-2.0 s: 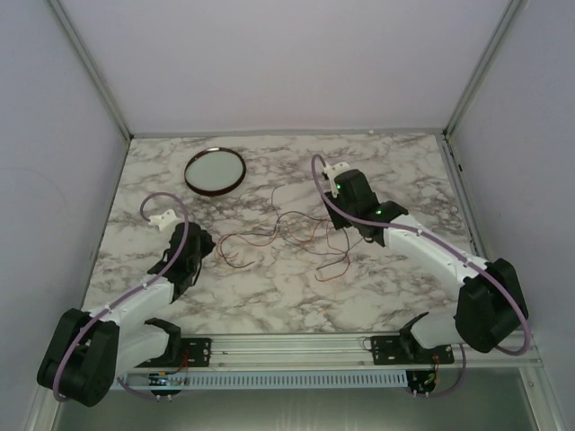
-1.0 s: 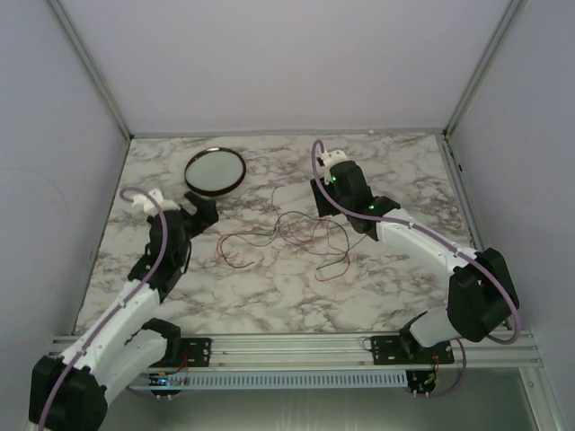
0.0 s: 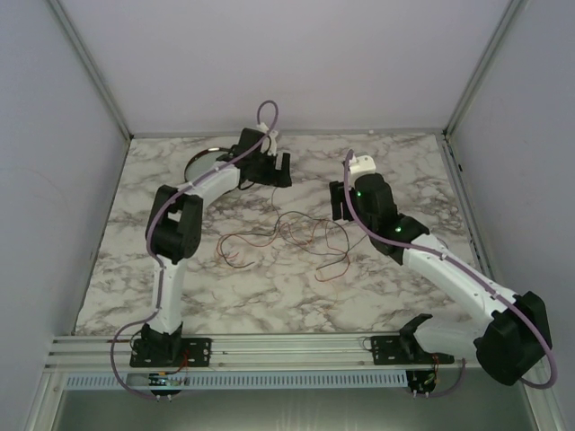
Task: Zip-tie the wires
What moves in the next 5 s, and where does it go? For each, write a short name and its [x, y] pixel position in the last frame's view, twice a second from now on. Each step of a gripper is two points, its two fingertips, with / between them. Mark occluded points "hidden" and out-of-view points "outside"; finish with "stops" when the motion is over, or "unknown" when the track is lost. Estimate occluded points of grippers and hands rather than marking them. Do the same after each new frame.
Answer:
robot's left gripper: [269, 180]/[290, 184] [271, 190]/[285, 194] [278, 189]/[278, 189] [260, 174]/[260, 174] [227, 191]/[227, 191] [207, 218]/[208, 218] [186, 235]/[207, 224] [174, 209]/[205, 199] [188, 202]/[218, 197] [187, 201]/[218, 196] [177, 199]/[208, 192]
robot's right gripper: [333, 200]/[355, 194] [335, 200]/[358, 195] [337, 200]/[360, 195] [336, 202]/[359, 197] [327, 211]/[348, 205] [326, 212]/[349, 208] [339, 205]/[363, 204] [364, 198]/[390, 202] [375, 197]/[402, 205] [380, 196]/[408, 204] [389, 194]/[417, 202]

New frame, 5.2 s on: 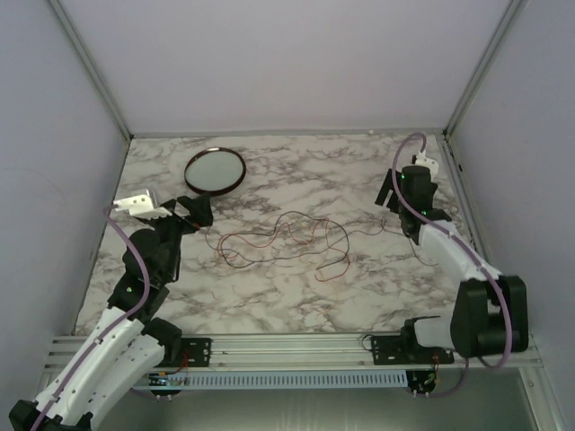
white zip tie: hidden hidden hidden hidden hidden hidden hidden hidden hidden [349, 164] [342, 177]
robot's left gripper: [175, 199]/[207, 192] [187, 195]/[219, 192] [184, 191]/[217, 189] [183, 191]/[217, 190] [184, 191]/[218, 190] [182, 190]/[217, 190] [181, 191]/[216, 191] [193, 183]/[227, 186] [222, 164]/[252, 173] [303, 168]/[324, 185] [340, 165]/[361, 184]
robot's right gripper: [384, 194]/[409, 203] [365, 171]/[383, 185] [356, 170]/[367, 179] [355, 174]/[364, 180] [355, 180]/[363, 186] [359, 182]/[364, 186] [362, 184]/[363, 185] [365, 169]/[365, 169] [372, 128]/[373, 129] [364, 113]/[364, 113] [345, 144]/[345, 144]

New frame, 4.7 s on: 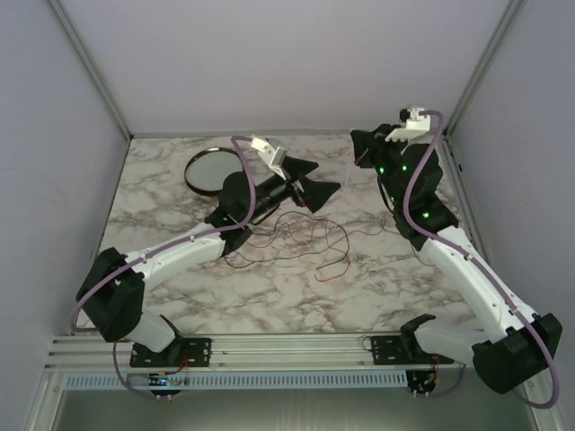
white zip tie: [349, 164] [338, 184] [331, 192] [324, 199] [318, 207] [307, 209] [305, 211] [305, 211] [305, 210] [308, 206] [309, 205]
robot's left gripper: [320, 165]/[340, 184] [344, 167]/[360, 180] [350, 171]/[353, 174] [352, 171]/[352, 171] [335, 185]/[335, 185] [322, 184]/[322, 184] [321, 188]/[321, 188] [321, 188]/[321, 188] [321, 188]/[321, 188] [315, 186]/[323, 197] [284, 189]/[294, 206]
robot's right gripper: [352, 131]/[353, 131] [344, 146]/[345, 146] [346, 151]/[347, 151] [346, 153]/[347, 153] [348, 153]/[371, 148] [333, 171]/[351, 160] [315, 177]/[324, 165] [313, 177]/[316, 169] [307, 179]/[308, 176] [305, 179]/[305, 178] [302, 186]/[302, 186]

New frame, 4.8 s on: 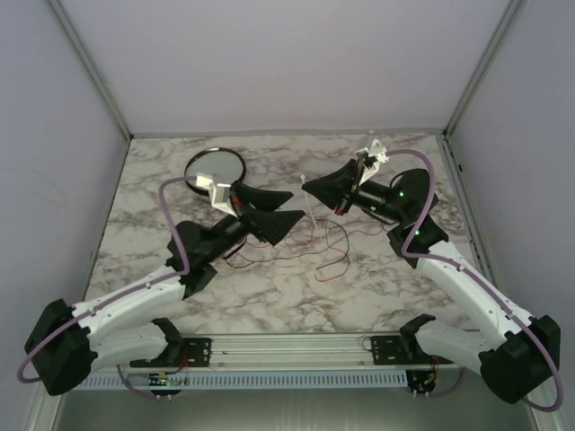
white zip tie: [309, 203] [310, 210] [310, 212] [308, 214] [307, 217] [306, 216] [305, 215] [306, 213] [306, 213] [306, 213] [304, 207]
robot's left gripper: [293, 193]/[303, 209] [290, 189]/[301, 204] [296, 183]/[305, 197] [301, 183]/[306, 190] [305, 185]/[305, 186] [304, 184]/[305, 185] [300, 180]/[304, 185] [297, 180]/[306, 192] [298, 184]/[305, 195] [303, 187]/[305, 190] [305, 188]/[305, 188]
robot's right gripper: [302, 185]/[302, 184] [301, 189]/[302, 188] [301, 192]/[302, 192] [299, 195]/[299, 195] [299, 196]/[299, 196] stops

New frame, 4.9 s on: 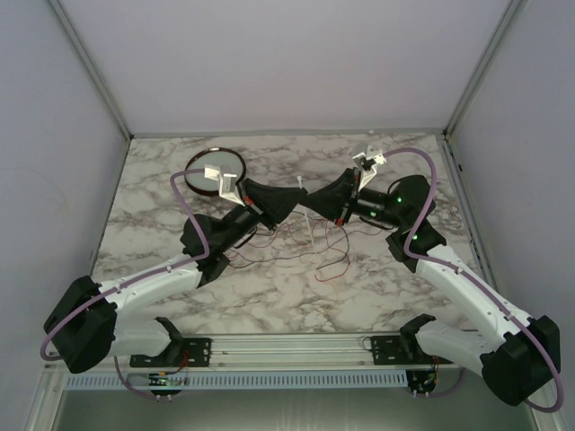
white zip tie: [306, 213] [291, 171] [277, 133] [274, 157] [271, 182] [275, 196] [279, 211] [279, 212] [279, 215] stops
robot's left gripper: [305, 188]/[305, 188] [286, 154]/[286, 154] [279, 123]/[279, 123] [277, 131]/[277, 131] [273, 171]/[273, 171] [282, 184]/[282, 184] [281, 200]/[281, 200] [280, 204]/[280, 204] stops
robot's right gripper: [299, 201]/[299, 200] [310, 196]/[324, 176] [325, 210]/[351, 185] [326, 208]/[353, 182] [328, 207]/[356, 182] [319, 236]/[342, 207] [306, 255]/[322, 223] [296, 281]/[298, 255] [284, 278]/[283, 260] [278, 276]/[278, 266] [276, 265]/[276, 259]

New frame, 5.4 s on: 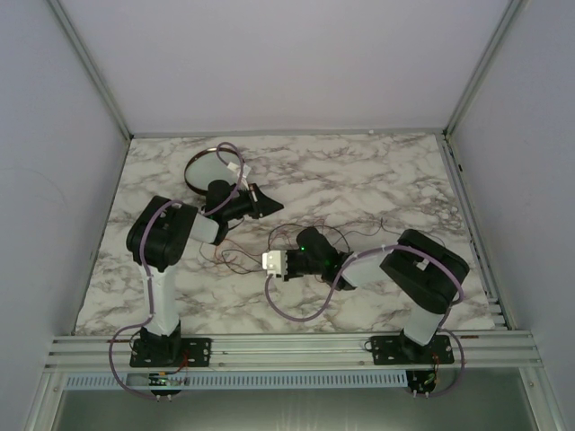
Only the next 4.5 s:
robot's right gripper: [274, 265]/[274, 260] [274, 253]/[275, 243] [286, 275]/[287, 263] [287, 282]/[287, 271] [281, 271]/[281, 271] [276, 262]/[276, 261] [270, 249]/[270, 248] [274, 258]/[276, 243] [292, 270]/[294, 255] [281, 265]/[282, 252]

